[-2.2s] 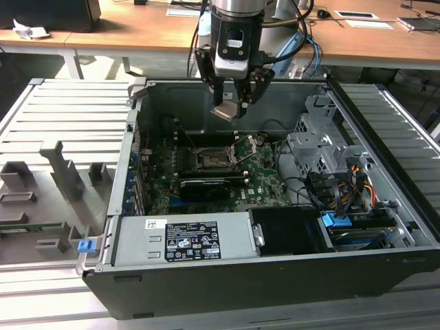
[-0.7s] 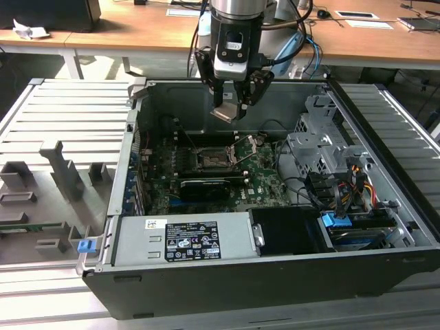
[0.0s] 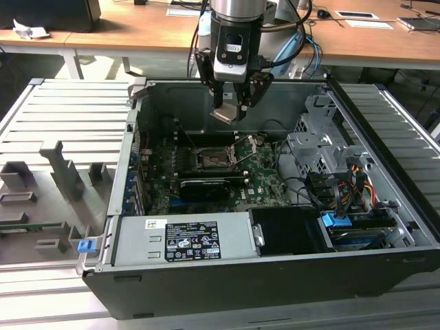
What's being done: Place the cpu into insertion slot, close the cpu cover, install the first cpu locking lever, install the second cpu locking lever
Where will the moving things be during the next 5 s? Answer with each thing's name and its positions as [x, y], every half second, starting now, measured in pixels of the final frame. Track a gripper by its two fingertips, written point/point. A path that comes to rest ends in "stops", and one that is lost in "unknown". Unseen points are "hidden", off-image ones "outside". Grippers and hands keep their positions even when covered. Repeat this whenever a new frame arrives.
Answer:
silver CPU chip: [226, 113] [226, 114] [226, 114] [226, 115] [226, 116] [226, 116] [226, 117] [226, 119] [226, 120] stops
gripper: [238, 121]/[219, 111] [238, 121]/[219, 112] [238, 122]/[219, 112] [238, 123]/[220, 113] [238, 124]/[220, 113] [238, 125]/[220, 114] [238, 125]/[220, 114] [237, 128]/[221, 116] [237, 131]/[221, 118] [236, 132]/[222, 119] [235, 134]/[224, 121]

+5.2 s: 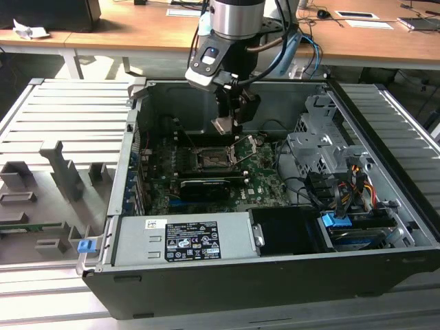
silver CPU chip: [225, 124] [225, 126] [225, 127] [225, 128] [224, 130] [224, 132] [224, 133] [223, 135] [222, 136] [220, 137] [219, 138]
gripper: [235, 135]/[224, 121] [234, 136]/[224, 122] [234, 137]/[225, 123] [233, 139]/[225, 124] [232, 142]/[225, 127] [231, 144]/[225, 129] [230, 146]/[226, 131] [230, 146]/[226, 131] [229, 148]/[226, 133] [227, 149]/[224, 134] [223, 150]/[221, 135]

